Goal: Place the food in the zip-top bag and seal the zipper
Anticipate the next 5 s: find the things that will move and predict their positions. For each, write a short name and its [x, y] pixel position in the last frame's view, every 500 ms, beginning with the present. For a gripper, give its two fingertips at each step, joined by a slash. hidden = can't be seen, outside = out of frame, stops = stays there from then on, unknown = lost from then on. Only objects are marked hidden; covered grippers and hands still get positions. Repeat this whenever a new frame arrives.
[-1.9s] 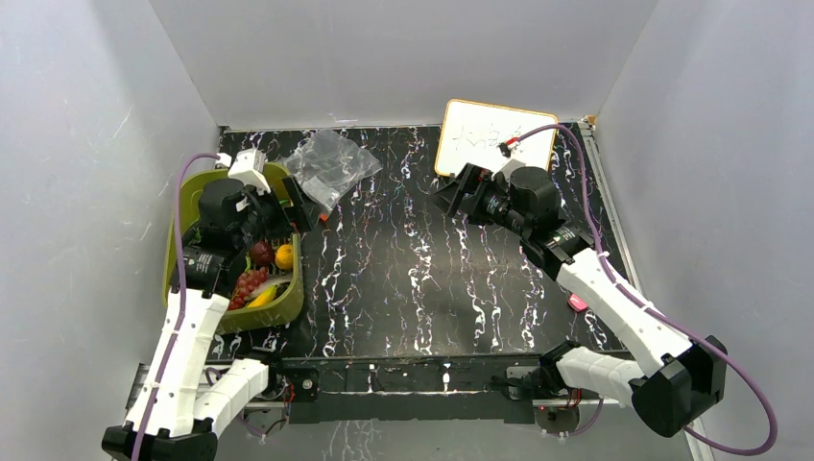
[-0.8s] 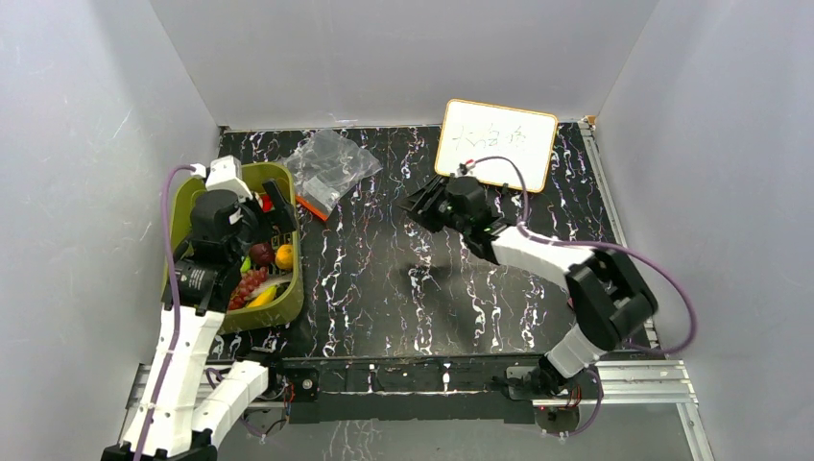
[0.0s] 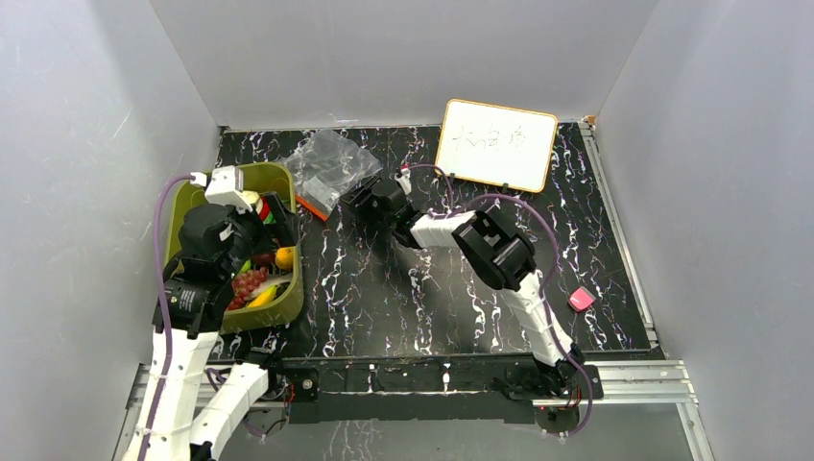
clear zip-top bag with red zipper: [329, 171] [323, 168] [323, 168] [323, 168] [353, 170] [377, 187] [397, 212] [400, 216] stops
robot's left gripper: [256, 222]/[295, 216] [265, 223]/[302, 218] [271, 224]/[306, 219] [271, 223]/[307, 218] [287, 224]/[317, 225] [297, 211]/[325, 220] [326, 213]/[348, 236] [350, 219]/[368, 243] [380, 240]/[381, 242] [377, 239]/[384, 254] [372, 231]/[382, 247]
robot's right gripper: [342, 197]/[348, 204] [332, 197]/[338, 205] [326, 191]/[333, 201] [326, 191]/[326, 191] [358, 198]/[358, 198] [380, 190]/[380, 190] [406, 195]/[406, 195] [404, 199]/[404, 199] [406, 204]/[406, 204] stops

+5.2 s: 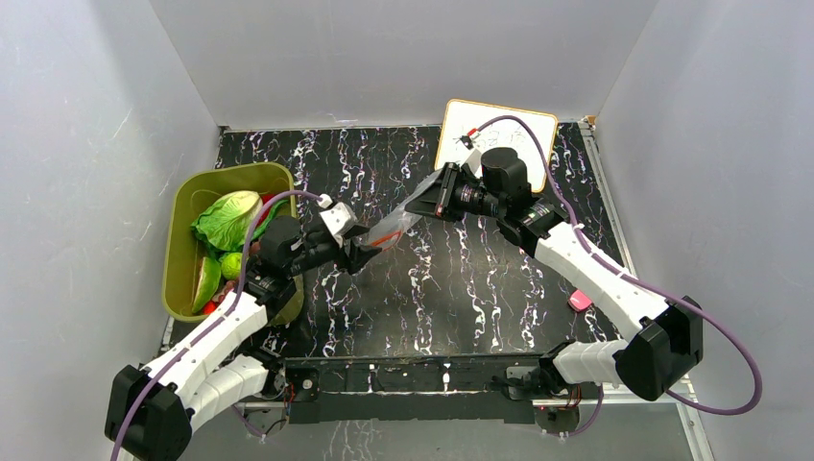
clear zip-top bag with red zipper: [402, 214] [403, 222] [411, 225] [404, 214] [390, 217] [389, 219] [394, 220] [402, 215] [412, 213] [431, 211] [422, 218]
robot's left gripper: [371, 230]/[381, 246] [373, 236]/[373, 236] [373, 240]/[373, 240] [379, 231]/[379, 231] [382, 226]/[382, 226] [382, 226]/[382, 226] [373, 231]/[373, 231] [361, 231]/[362, 231] [334, 211]/[367, 208] [280, 199]/[313, 176] [235, 209]/[249, 172]
robot's right gripper: [406, 207]/[406, 207] [405, 207]/[405, 207] [410, 191]/[429, 196] [409, 197]/[430, 201] [392, 212]/[406, 211] [387, 222]/[400, 220] [421, 211]/[421, 211] [438, 197]/[438, 197] [436, 201]/[436, 201] [438, 204]/[438, 204] [434, 212]/[434, 212]

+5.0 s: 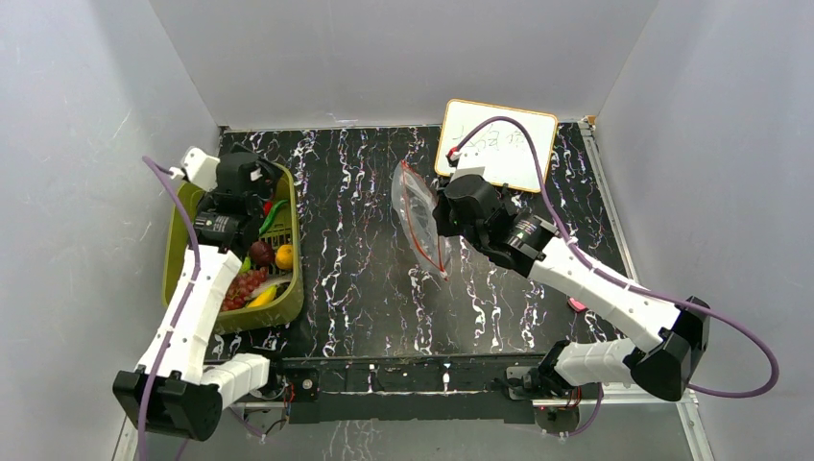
clear zip-top bag with red zipper: [422, 218] [420, 217] [415, 217] [408, 214] [409, 214] [408, 214] [406, 215] [403, 217] [399, 218] [379, 216] [383, 223]
toy napa cabbage: hidden [229, 219] [229, 219] [230, 219] [231, 219] [229, 217] [232, 209] [250, 189] [289, 151] [342, 158] [350, 161]
robot's left gripper: [244, 202]/[266, 168] [231, 230]/[232, 192] [223, 242]/[216, 206] [225, 243]/[218, 211] [223, 231]/[222, 225] [212, 225]/[212, 219] [208, 210]/[211, 204] [228, 177]/[232, 172] [284, 139]/[288, 137] [339, 154]/[341, 154] [350, 158]/[354, 161]
robot's right gripper: [435, 212]/[435, 212] [434, 212]/[434, 212] [428, 210]/[428, 210] [422, 208]/[422, 208] [422, 208]/[422, 208] [422, 209]/[422, 209] [419, 208]/[419, 208] [413, 212]/[413, 212] [402, 207]/[402, 207] [382, 197]/[382, 197] [378, 200]/[378, 200]

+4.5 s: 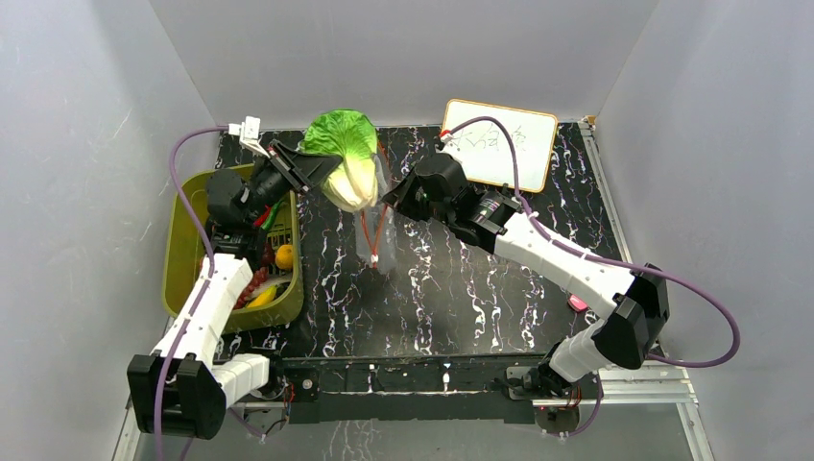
clear zip-top bag with red zipper: [376, 216] [384, 224] [391, 231] [395, 229] [398, 225] [402, 223] [406, 220] [409, 218] [408, 205] [437, 237] [445, 243]
toy napa cabbage: [346, 158] [350, 162] [355, 165] [351, 167] [346, 168] [349, 172] [355, 178] [361, 183] [365, 189] [389, 228] [398, 232]
robot's left gripper: [336, 155]/[337, 155] [350, 156]/[353, 158] [342, 163]/[347, 165] [338, 165]/[344, 167] [336, 163]/[340, 164] [339, 179]/[342, 179] [339, 178]/[341, 178] [342, 178]/[345, 175] [346, 181]/[355, 183] [332, 183]/[351, 191] [317, 207]/[339, 210]
robot's right gripper: [385, 198]/[385, 198] [377, 199]/[377, 199] [380, 202]/[380, 202] [377, 193]/[377, 193] [366, 185]/[366, 185] [363, 181]/[363, 181] [363, 177]/[363, 177] [368, 165]/[368, 165] [376, 157]/[376, 157] [384, 186]/[384, 186] [396, 207]/[396, 207]

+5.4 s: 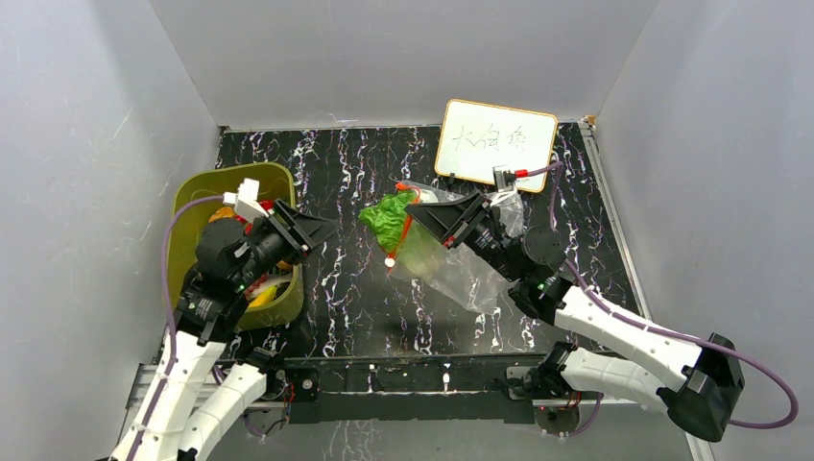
clear zip-top bag with red zipper: [449, 246] [448, 245] [447, 243] [446, 242] [435, 239] [418, 235] [405, 233] [393, 234] [381, 231] [384, 227] [391, 228]
toy napa cabbage: [403, 233] [401, 232] [398, 230] [396, 229] [396, 227] [397, 224] [396, 228] [389, 252] [375, 254] [378, 245] [389, 248]
robot's left gripper: [333, 229]/[339, 222] [362, 243]/[366, 231] [372, 241]/[373, 230] [377, 240]/[376, 232] [380, 232]/[380, 232] [375, 221]/[375, 221] [372, 221]/[372, 221] [368, 214]/[368, 214] [352, 202]/[352, 202] [357, 207]/[362, 207] [331, 201]/[360, 196]
robot's right gripper: [407, 206]/[407, 206] [408, 198]/[408, 198] [401, 199]/[401, 199] [399, 198]/[399, 198] [403, 198]/[403, 198] [423, 198]/[423, 198] [421, 201]/[421, 201] [412, 196]/[412, 196] [421, 218]/[421, 218] [415, 216]/[415, 216] [414, 212]/[414, 212]

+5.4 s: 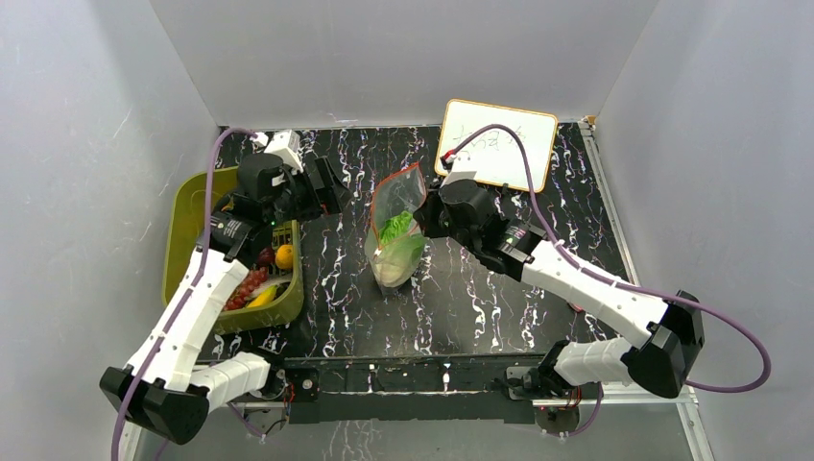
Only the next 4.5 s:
robot's left gripper: [317, 200]/[350, 193] [270, 202]/[301, 185] [235, 243]/[251, 229] [223, 263]/[236, 250] [229, 263]/[242, 249] [236, 252]/[242, 246] [224, 257]/[239, 241] [232, 275]/[247, 260] [244, 267]/[245, 266] [234, 241]/[236, 239]
robot's right gripper: [415, 213]/[415, 213] [413, 217]/[413, 217] [412, 219]/[412, 219] [407, 219]/[407, 219] [406, 219]/[406, 219] [407, 220]/[407, 220] [408, 220]/[408, 220] [408, 220]/[408, 220] [402, 223]/[402, 223] [396, 225]/[396, 225]

